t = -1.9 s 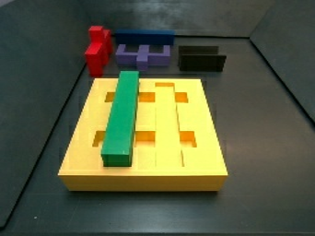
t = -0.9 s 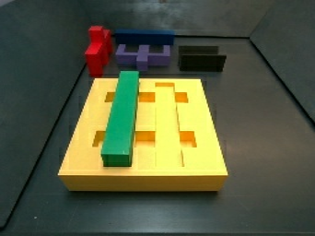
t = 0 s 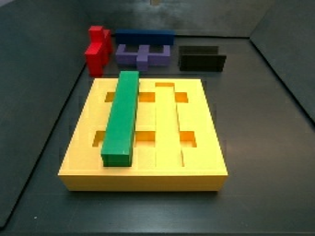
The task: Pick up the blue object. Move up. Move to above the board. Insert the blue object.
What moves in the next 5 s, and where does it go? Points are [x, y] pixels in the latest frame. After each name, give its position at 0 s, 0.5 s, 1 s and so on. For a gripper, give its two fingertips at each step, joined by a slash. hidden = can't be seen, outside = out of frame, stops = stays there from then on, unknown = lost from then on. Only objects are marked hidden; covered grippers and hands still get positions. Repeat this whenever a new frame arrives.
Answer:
blue rectangular bar: [145, 37] [145, 37] [145, 37] [145, 37] [145, 37] [144, 38] [143, 38] [143, 37] [143, 36] [142, 20] [142, 0]
robot gripper: [155, 5]/[155, 0] [150, 15]/[150, 6] [147, 25]/[147, 15] [146, 34]/[146, 25] [144, 42]/[144, 33] [143, 43]/[143, 35] [143, 42]/[143, 36] [143, 41]/[143, 35] [143, 40]/[143, 34] [142, 24]/[142, 19] [142, 3]/[142, 0]

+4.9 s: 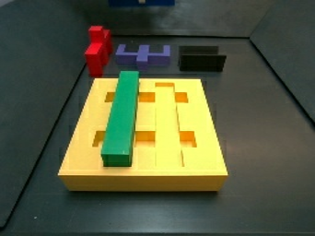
blue rectangular bar: [142, 0] hidden hidden hidden hidden hidden hidden [161, 2] [180, 47] [186, 79] [176, 101]
robot gripper: [142, 3]/[142, 0] outside outside outside outside outside outside outside [159, 43]/[193, 42] [164, 75]/[195, 73] [159, 98]/[187, 96]

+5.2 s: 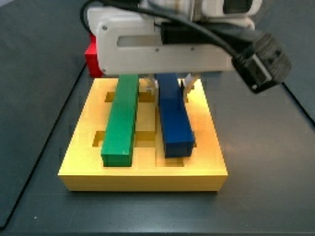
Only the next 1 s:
blue rectangular bar: [172, 109] [171, 113] [168, 118]
robot gripper: [157, 106]/[184, 105] [156, 110]/[183, 109] [154, 115]/[181, 115]

